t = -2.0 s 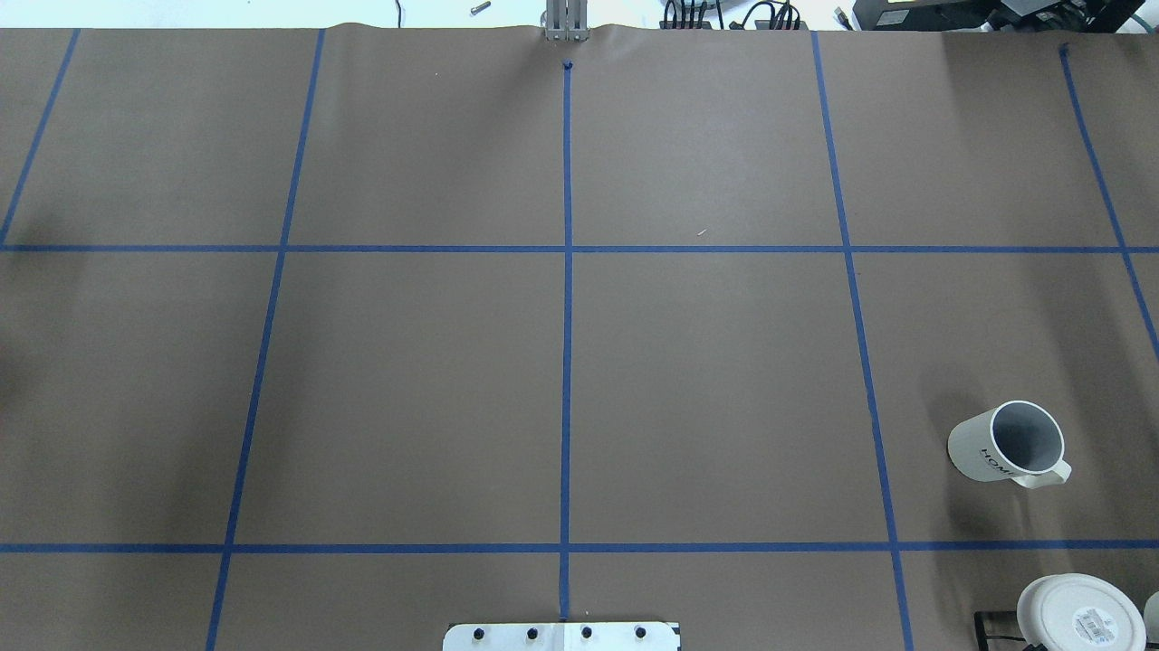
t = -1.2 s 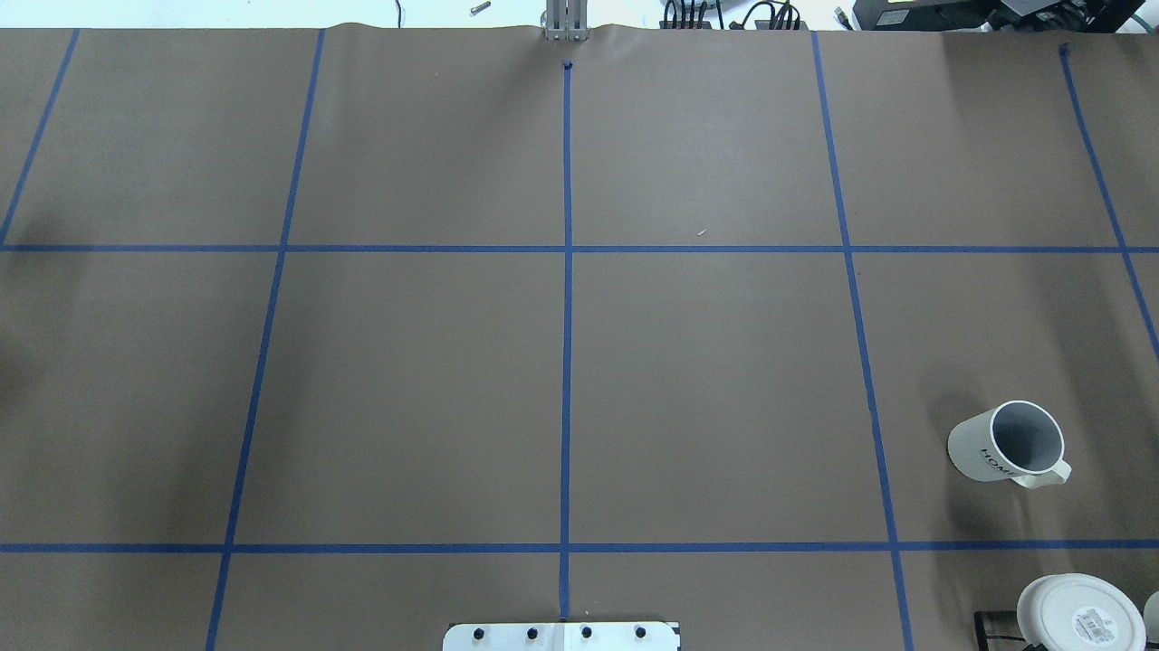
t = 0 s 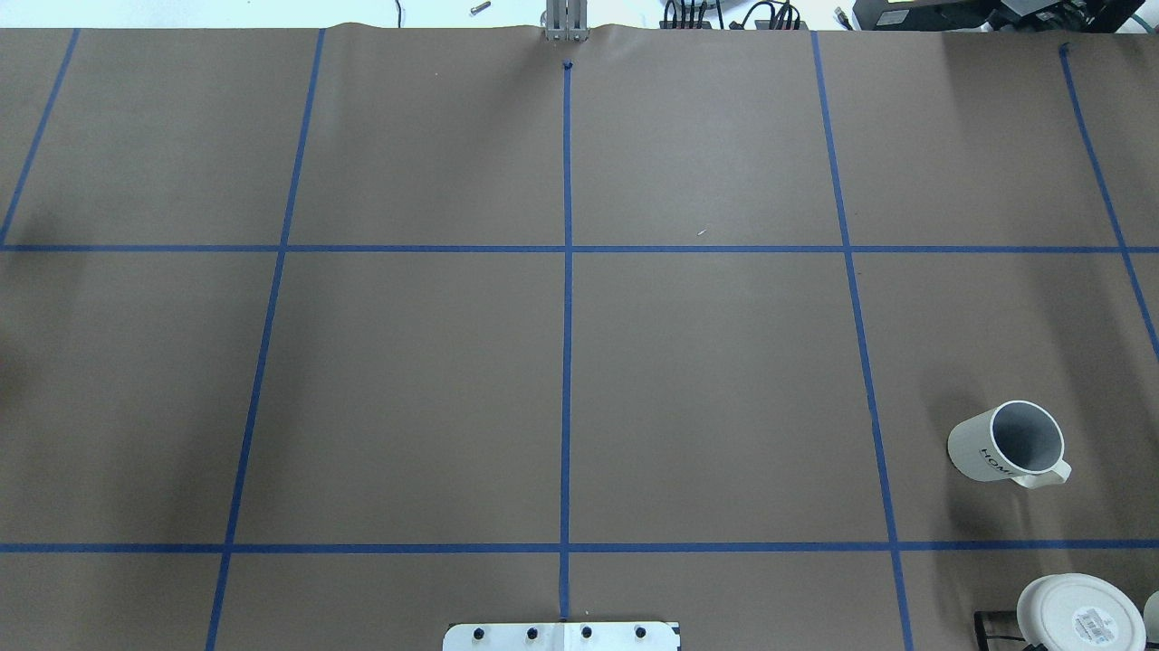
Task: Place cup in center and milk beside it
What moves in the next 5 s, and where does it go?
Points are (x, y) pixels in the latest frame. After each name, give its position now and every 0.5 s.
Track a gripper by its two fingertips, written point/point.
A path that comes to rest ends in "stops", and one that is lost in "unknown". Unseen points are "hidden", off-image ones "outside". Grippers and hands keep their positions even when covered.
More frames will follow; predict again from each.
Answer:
white mug: (1007, 443) (1007, 443) (1007, 443) (1007, 443) (1007, 443) (1007, 443) (1007, 443) (1007, 443) (1007, 442) (1006, 436) (966, 388)
robot's right gripper: outside outside outside outside (1109, 237)/outside (1034, 319)/(1073, 291) (1015, 396)/(1048, 360) (1018, 430)/(1052, 390) (1020, 430)/(1044, 403) (1033, 415)/(1034, 413) (1011, 351)/(1013, 350)

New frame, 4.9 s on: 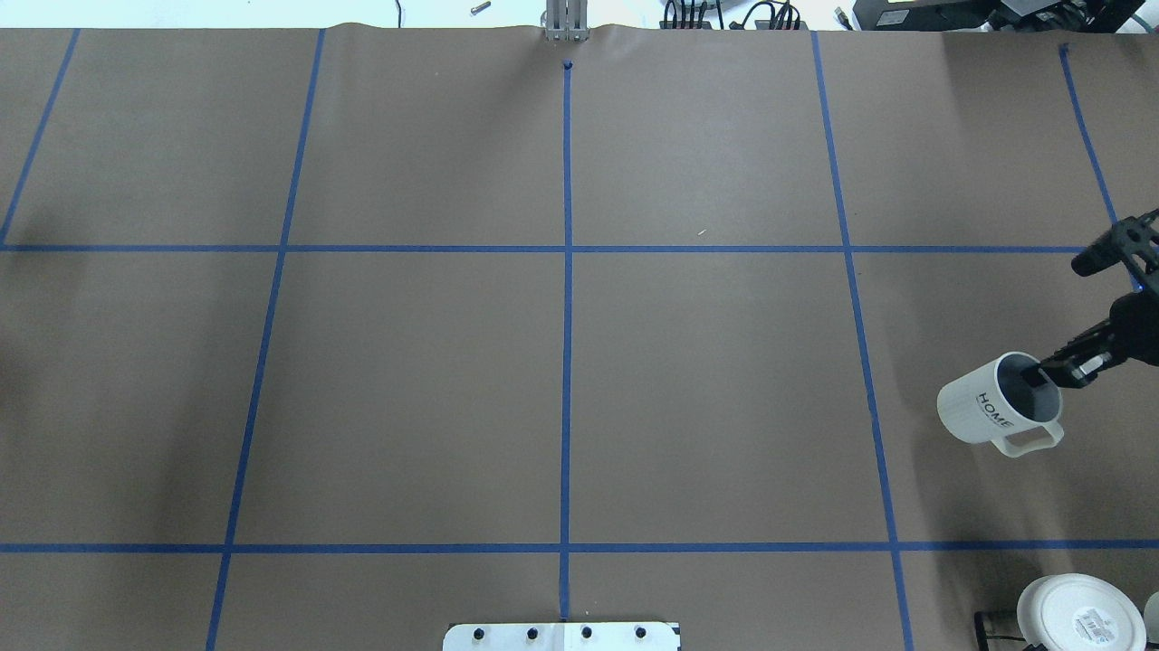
white mug: (1000, 403) (842, 333) (684, 264) (576, 222) (577, 230) stops
robot's right gripper: (1025, 379)/(1027, 377) (917, 237)/(919, 237) (716, 214)/(719, 214) (604, 214)/(607, 214) (601, 224)/(604, 224) (580, 214)/(631, 218) (598, 177)/(668, 187) (638, 175)/(708, 186) (647, 177)/(717, 188) stops

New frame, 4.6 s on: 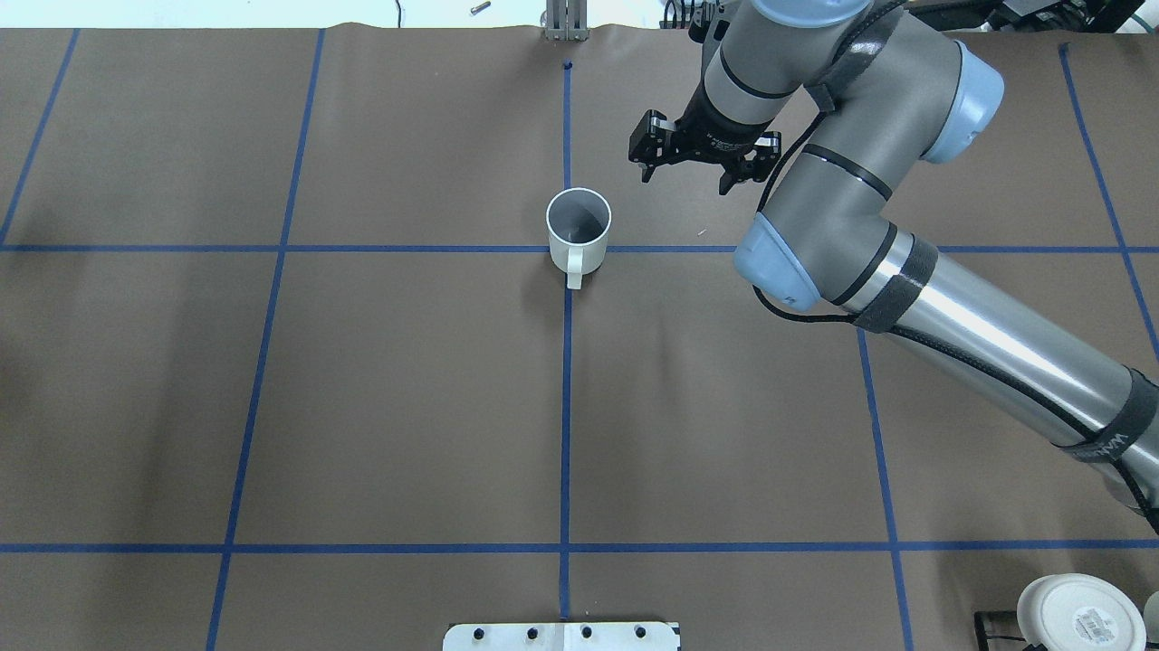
blue and white milk carton: hidden hidden hidden hidden (5, 201) (48, 168) (219, 188) (404, 220) (485, 212) (497, 207) (503, 212)
robot's left gripper: outside outside outside outside outside outside (171, 152)/(210, 150) (370, 189)/(407, 183) (457, 182)/(493, 176) (471, 180)/(505, 175) (479, 192)/(514, 188)
robot's right gripper: (648, 177)/(718, 188) (659, 179)/(730, 190) (705, 160)/(777, 169) (837, 126)/(905, 131) (1008, 137)/(1075, 139) outside outside outside outside stops

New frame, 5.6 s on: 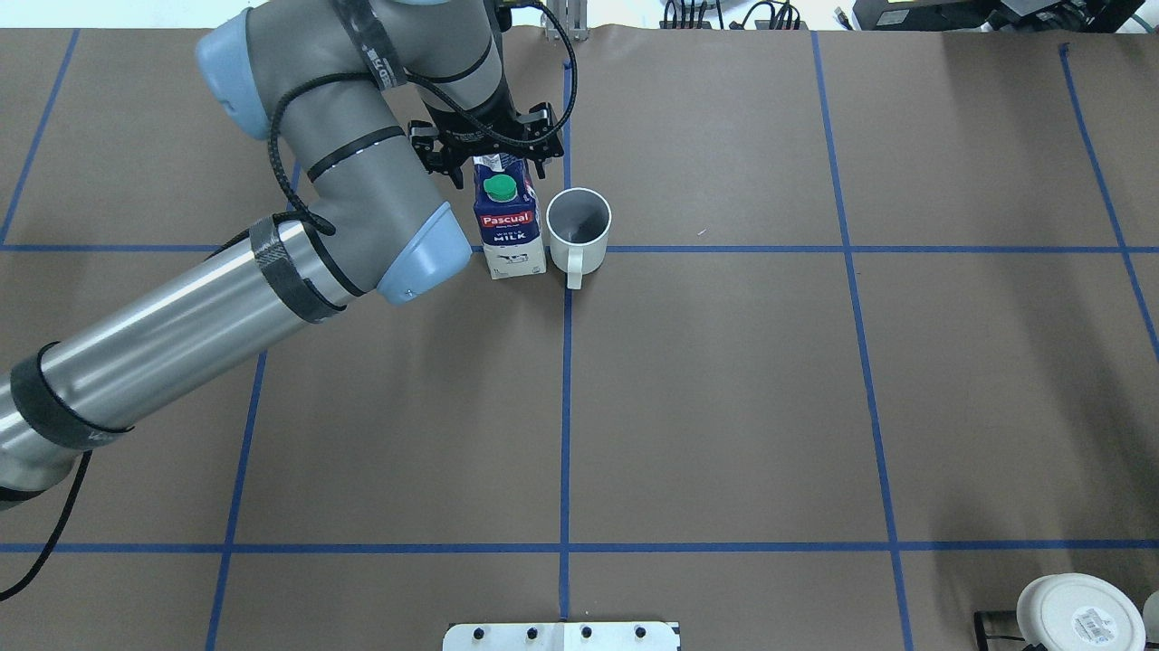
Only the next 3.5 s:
robot's left gripper: (465, 182)/(538, 174) (404, 157)/(480, 150) (173, 152)/(249, 159) outside/(0, 192) outside outside stops

